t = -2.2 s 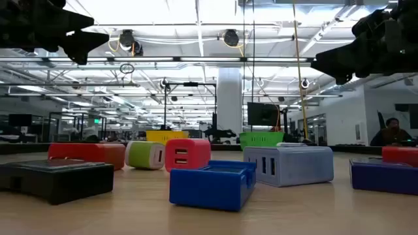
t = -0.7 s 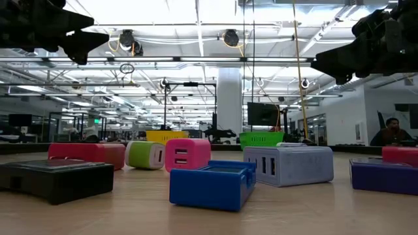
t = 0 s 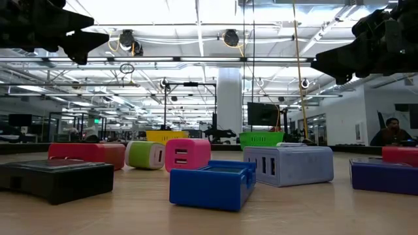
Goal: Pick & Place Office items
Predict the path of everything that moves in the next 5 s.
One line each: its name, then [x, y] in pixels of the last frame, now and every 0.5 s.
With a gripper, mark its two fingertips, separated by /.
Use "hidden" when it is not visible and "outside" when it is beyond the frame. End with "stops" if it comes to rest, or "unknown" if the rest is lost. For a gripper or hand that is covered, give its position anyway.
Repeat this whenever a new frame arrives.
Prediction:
red wall charger: [406, 157] [406, 157] [406, 157] [406, 157] [406, 157] [406, 157] [406, 157] [406, 157] [402, 157] [395, 157] [388, 156]
robot's right gripper: [317, 73]/[312, 78] [317, 73]/[312, 78] [317, 73]/[312, 78] [317, 73]/[312, 78] [317, 72]/[312, 77] [315, 57]/[311, 70] outside outside outside outside/[394, 168] [398, 195]/[387, 180]

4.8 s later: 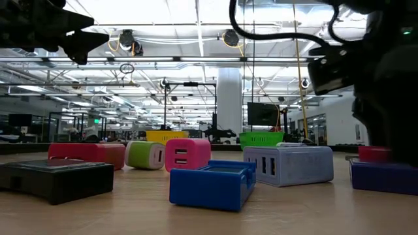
red wall charger: [390, 156] [385, 155] [310, 95] [265, 98] [251, 114] [249, 124] hidden hidden hidden hidden hidden
robot's right gripper: [401, 190]/[385, 175] [377, 173]/[371, 166] [291, 93]/[297, 94] [256, 84]/[265, 86] [241, 108]/[250, 108] [243, 121]/[252, 121] [248, 130]/[259, 130] [240, 127]/[250, 128] [234, 89]/[240, 93] [275, 71]/[270, 82] [296, 140]/[296, 138]

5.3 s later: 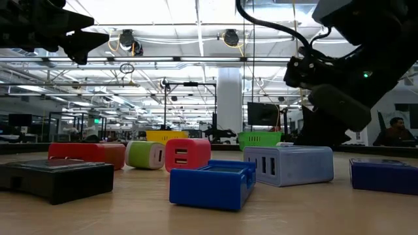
small white charger: [292, 149] [277, 133] [262, 116] [253, 109] [254, 115] [253, 122] hidden hidden hidden hidden hidden
robot's right gripper: [289, 162]/[294, 157] [285, 162]/[288, 160] [259, 135]/[260, 135] [248, 105]/[252, 106] [250, 112]/[254, 112] [245, 123]/[249, 123] [246, 126]/[252, 126] [243, 120]/[251, 120] [239, 77]/[245, 79] [259, 54]/[262, 58] [278, 44]/[271, 57]

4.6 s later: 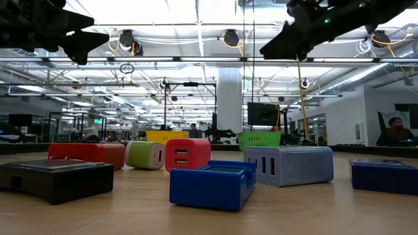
dark purple battery charger: [388, 176] [388, 176] [388, 176] [388, 176] [388, 176] [388, 176] [388, 176] [368, 164] [317, 133] [267, 102] [249, 95]
grey multi-port USB charger: [288, 166] [288, 166] [288, 166] [288, 166] [288, 166] [288, 166] [288, 166] [286, 165] [280, 165] [274, 164] [274, 164]
robot's left gripper: [109, 37]/[94, 22] [109, 37]/[94, 22] [109, 37]/[94, 22] [109, 37]/[94, 22] [109, 37]/[94, 22] [109, 37]/[94, 22] [109, 37]/[94, 22] [109, 37]/[94, 22] [109, 37]/[94, 22] [109, 33]/[94, 16] [122, 50]/[123, 35]
robot's right gripper: [261, 51]/[264, 56] [290, 29]/[278, 46] [315, 39]/[302, 55] [308, 42]/[297, 55] [323, 34]/[303, 51] [386, 96]/[320, 109] outside/[337, 166] [387, 180]/[336, 173] [331, 126]/[312, 125] [272, 105]/[270, 100] [252, 100]/[253, 96]

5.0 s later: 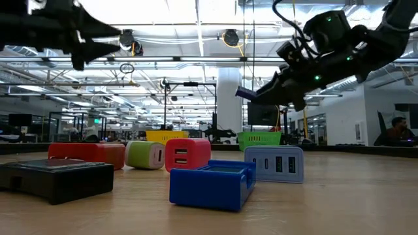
dark purple battery charger: [249, 95] [231, 91] [227, 80] [224, 72] [223, 69] [208, 76] [182, 87] [167, 100] [163, 115] [163, 125] hidden
robot's left gripper: [122, 50]/[123, 35] [153, 86]/[160, 75] [209, 79]/[219, 67] [217, 76]/[227, 64] [220, 77]/[226, 68] [222, 70]/[223, 68] [183, 81]/[186, 81] [159, 103]/[162, 103] [161, 115]/[164, 115] [163, 120]/[166, 119] [157, 120]/[166, 119]
robot's right gripper: [252, 100]/[253, 96] [235, 97]/[236, 92] [231, 86]/[232, 79] [230, 82]/[231, 75] [229, 78]/[230, 72] [228, 74]/[231, 72] [250, 65]/[251, 70] [274, 66]/[275, 70] stops

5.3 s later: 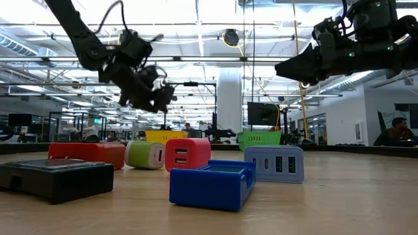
grey multi-port USB charger: [274, 164] [274, 164] [274, 164] [268, 163] [251, 158] [244, 156] [241, 155] [237, 155] [227, 153] [219, 153] [217, 153]
robot's left gripper: [161, 111]/[170, 110] [177, 84]/[182, 81] [181, 78]/[186, 72] [184, 71]/[190, 63] [185, 68]/[191, 60] [186, 68]/[192, 59] stops
robot's right gripper: [275, 66]/[275, 71] [269, 55]/[264, 64] [279, 99]/[255, 103] [289, 149]/[251, 139] [250, 133]/[240, 120] [267, 149]/[238, 144] [267, 161]/[244, 154] [263, 159]/[248, 156] [251, 157]/[235, 149] [230, 158]/[210, 148] [240, 168]/[223, 161]

